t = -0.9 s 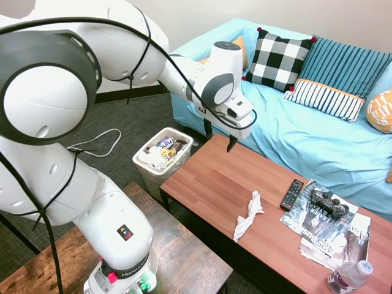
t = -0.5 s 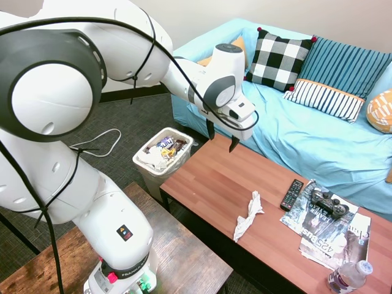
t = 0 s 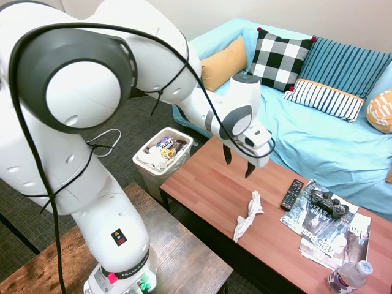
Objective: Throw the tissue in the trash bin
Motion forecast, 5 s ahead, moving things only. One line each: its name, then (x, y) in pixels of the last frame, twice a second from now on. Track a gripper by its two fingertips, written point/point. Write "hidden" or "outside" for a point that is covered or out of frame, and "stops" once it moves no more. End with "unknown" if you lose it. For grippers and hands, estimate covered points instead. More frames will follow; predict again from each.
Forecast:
crumpled white tissue: (249, 216) (249, 216) (249, 216) (249, 216) (249, 216) (248, 217) (245, 217) (243, 216) (225, 170) (176, 140) (158, 141)
gripper: (247, 174)/(231, 162) (253, 203)/(238, 189) (257, 219)/(243, 203) (255, 224)/(242, 208) (256, 225)/(244, 209) (253, 223)/(244, 211) (250, 219)/(246, 213) (247, 212)/(247, 211) (228, 160)/(228, 160) (177, 133)/(177, 133) (164, 134)/(164, 134)

